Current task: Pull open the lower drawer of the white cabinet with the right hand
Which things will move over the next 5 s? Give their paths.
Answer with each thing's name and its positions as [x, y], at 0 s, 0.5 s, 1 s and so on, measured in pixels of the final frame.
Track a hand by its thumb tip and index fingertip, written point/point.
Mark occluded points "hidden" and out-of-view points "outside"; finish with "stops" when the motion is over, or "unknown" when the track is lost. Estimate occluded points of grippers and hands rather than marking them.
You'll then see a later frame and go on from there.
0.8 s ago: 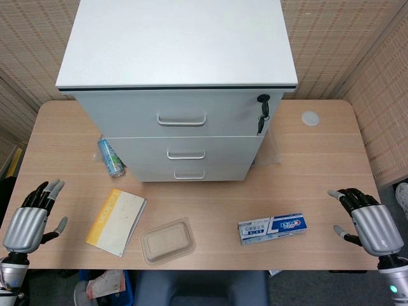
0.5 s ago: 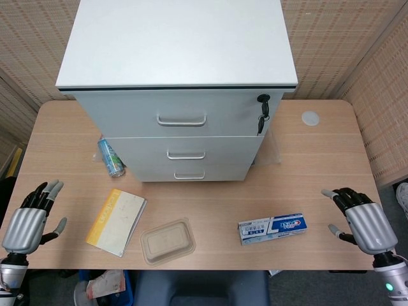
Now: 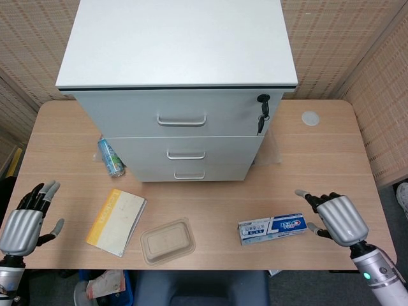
white drawer with handle: [189, 173] [189, 173] [189, 173] [189, 173] [189, 173] [189, 173] [189, 177] [189, 184] [189, 188] [189, 191] [189, 194]
right robot hand: [309, 224]/[296, 192] [269, 216]/[249, 184] [241, 210]/[218, 180] [223, 205]/[201, 179] [219, 203]/[197, 177] [217, 201]/[197, 176] [220, 208]/[199, 184] [224, 221]/[201, 198] [222, 230]/[198, 209] [221, 234]/[197, 213] [222, 240]/[196, 220]

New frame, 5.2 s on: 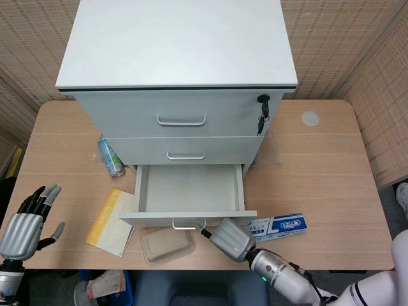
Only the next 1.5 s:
right robot hand: [222, 244]/[195, 225] [225, 252]/[193, 235] [271, 232]/[249, 207] [326, 216]/[315, 184]

